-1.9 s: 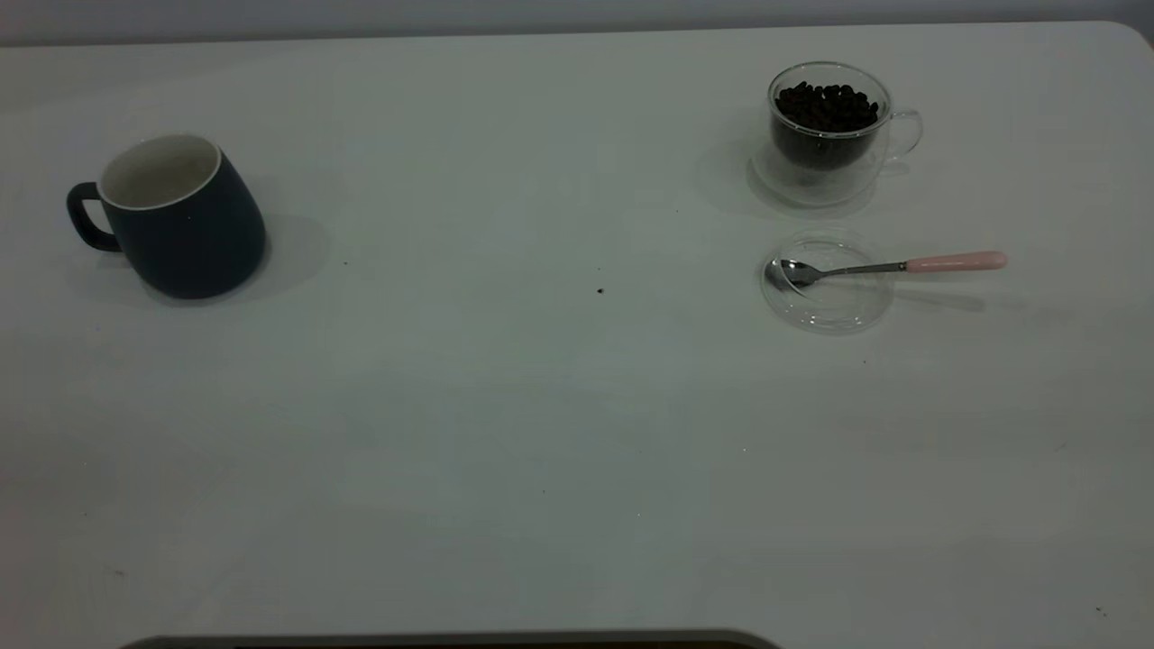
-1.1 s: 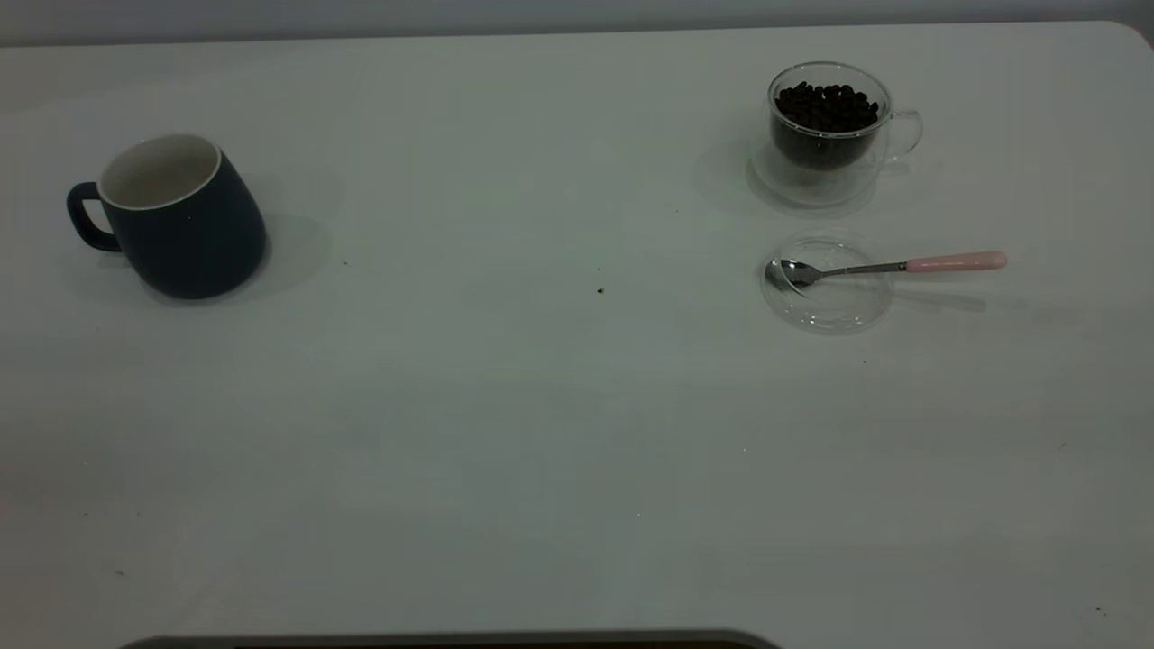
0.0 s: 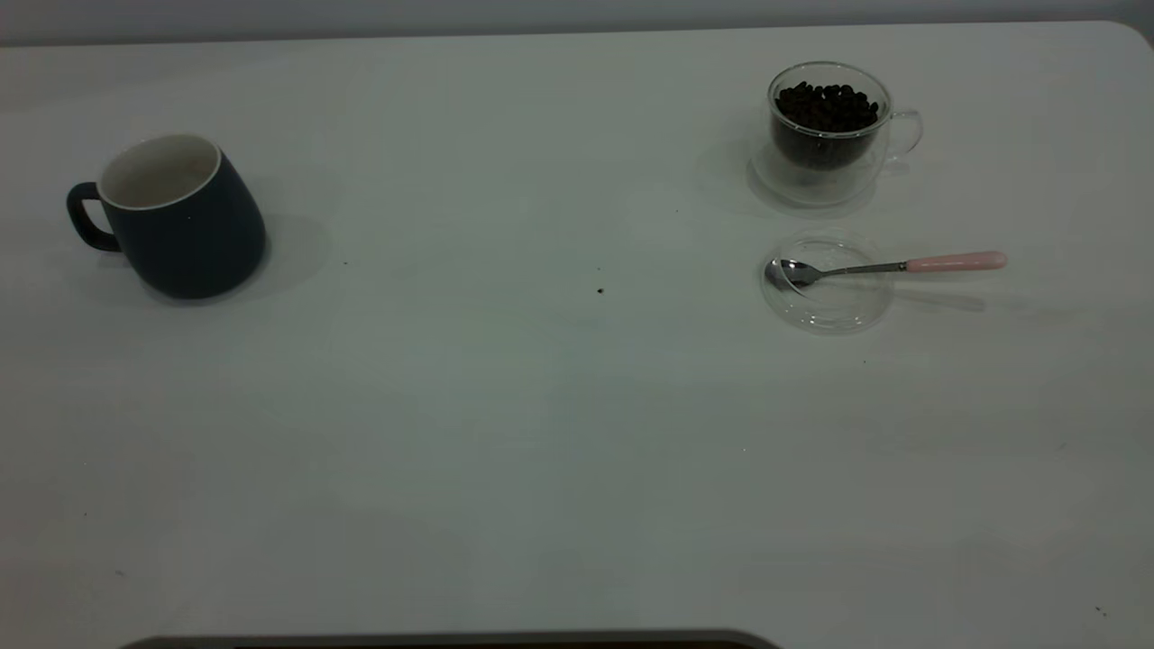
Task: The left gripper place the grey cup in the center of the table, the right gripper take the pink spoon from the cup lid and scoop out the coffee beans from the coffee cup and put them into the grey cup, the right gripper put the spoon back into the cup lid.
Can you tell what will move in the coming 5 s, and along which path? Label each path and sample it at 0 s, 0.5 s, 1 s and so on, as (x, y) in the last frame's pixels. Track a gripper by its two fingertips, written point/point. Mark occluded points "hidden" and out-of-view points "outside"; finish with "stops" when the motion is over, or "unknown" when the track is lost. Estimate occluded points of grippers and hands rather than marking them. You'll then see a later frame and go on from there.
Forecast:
dark grey mug: (177, 216) (177, 216) (177, 216) (177, 216) (220, 210) (288, 199) (353, 189) (400, 189) (446, 189) (480, 189) (480, 189)
robot's left gripper: outside outside outside outside (52, 181)/(53, 228) (144, 179)/(141, 226) (294, 154)/(291, 205) (396, 144)/(395, 198) (417, 143)/(417, 197) (289, 41)/(298, 88) outside

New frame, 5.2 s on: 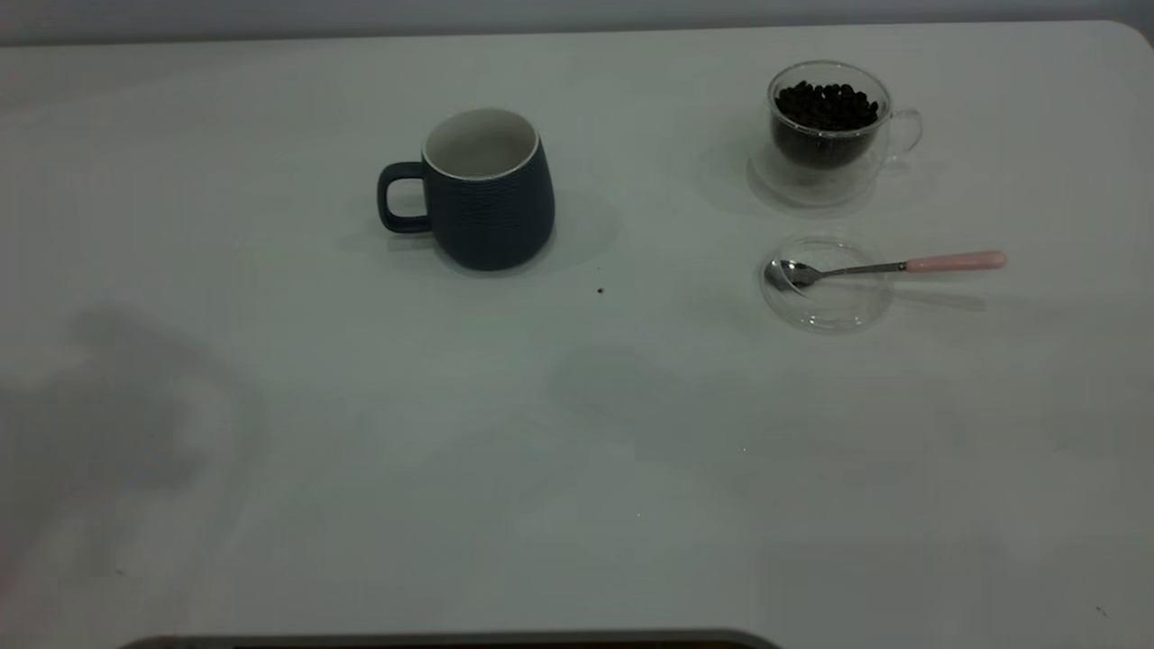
robot's right gripper: outside outside outside outside outside outside outside outside outside (1088, 130)/(1149, 160) (1053, 194)/(1084, 240)

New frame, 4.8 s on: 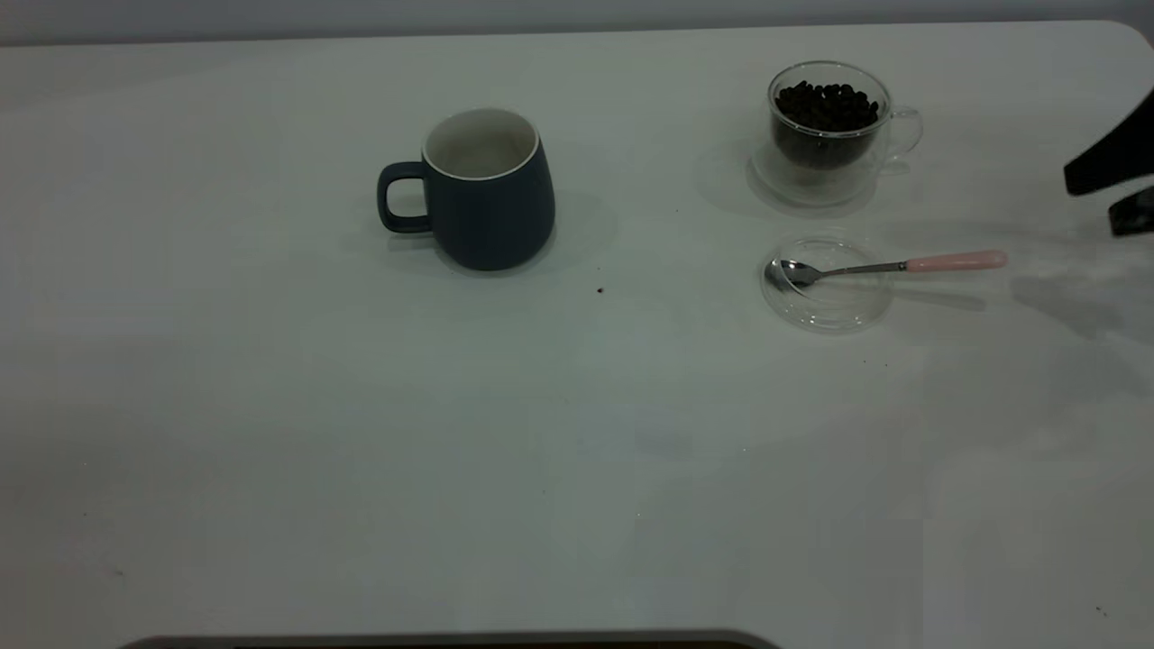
pink-handled spoon: (884, 269) (883, 268) (882, 267) (880, 267) (873, 269) (891, 246) (927, 152) (928, 50) (910, 100) (918, 104) (935, 100)
robot's right gripper: (1075, 179)/(1118, 218) (1010, 243)/(1032, 292) (968, 231)/(985, 280) (910, 240)/(930, 285) (913, 253)/(926, 281) (941, 259)/(945, 266) (1008, 118)/(1011, 125) (971, 63)/(976, 69) (950, 99)/(955, 105) (954, 101)/(959, 108) (976, 98)/(980, 107)

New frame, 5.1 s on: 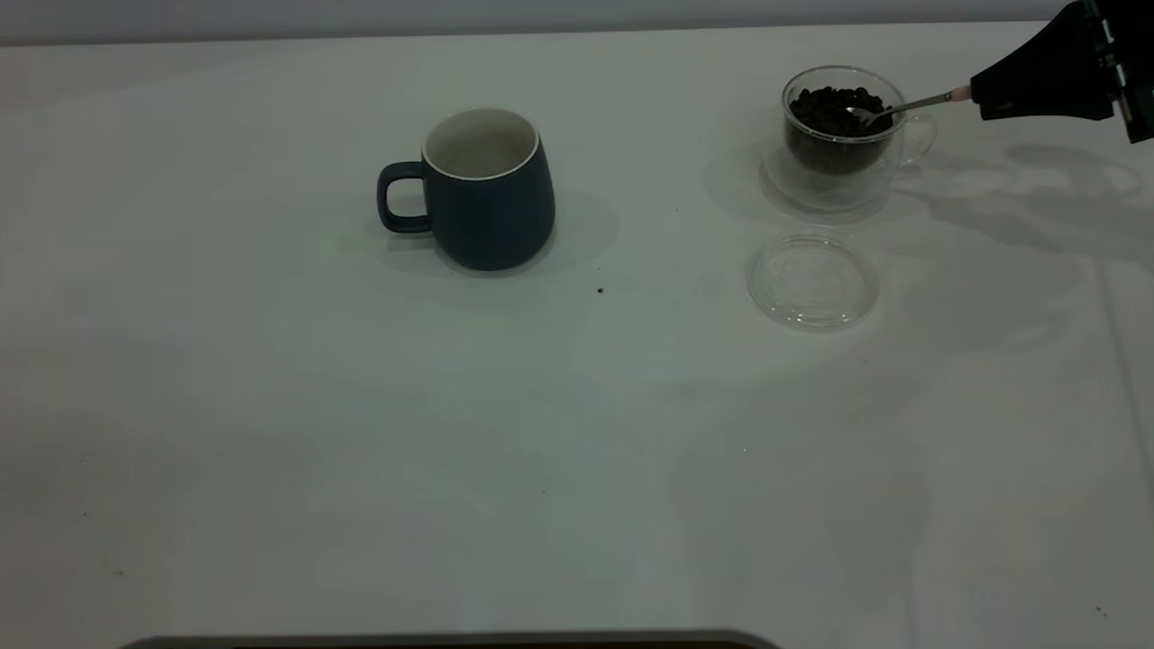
pink-handled spoon: (938, 99) (951, 73) (957, 49) hidden (732, 0) (671, 36) (591, 82) (571, 61) (734, 22) (858, 84) (881, 200)
robot's right gripper: (980, 95)/(984, 104) (1002, 70)/(1005, 80) (1009, 46)/(1011, 57) outside outside (663, 19)/(667, 31) (605, 85)/(611, 93) (607, 65)/(613, 65) outside (998, 147)/(1002, 153) (951, 240)/(956, 245)

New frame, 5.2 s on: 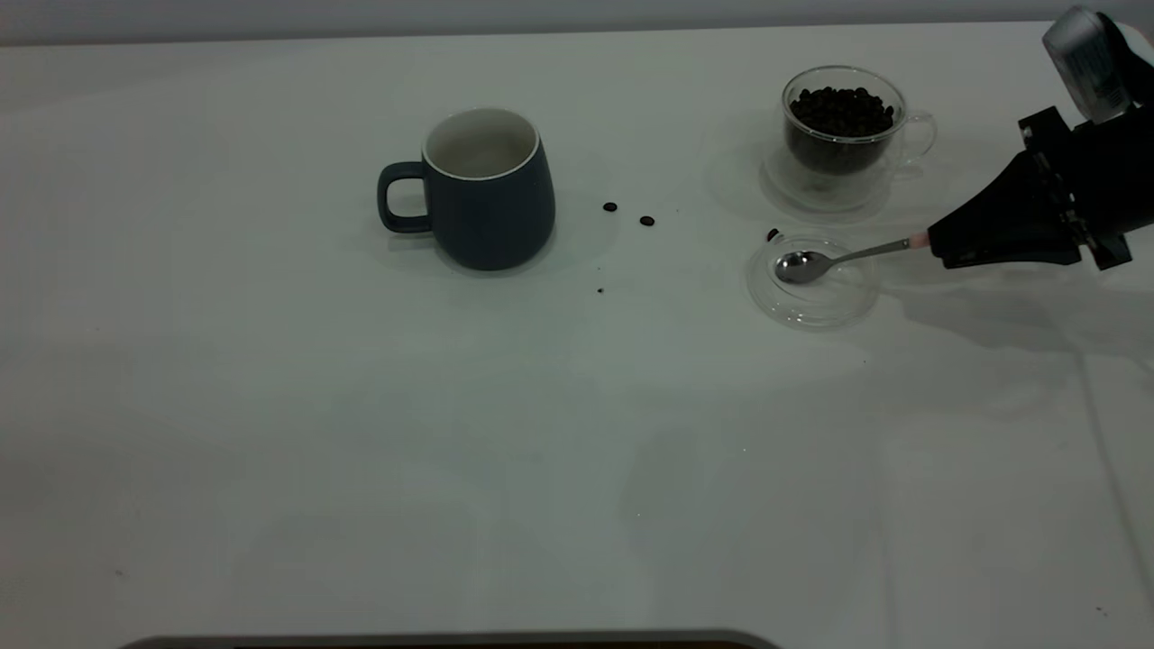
pink-handled spoon: (891, 247) (871, 254) stops
robot's right gripper: (939, 247)/(944, 253) (912, 263)/(918, 271) (914, 274)/(942, 300) (918, 215)/(955, 241) (967, 165)/(1019, 180) outside outside outside outside stops

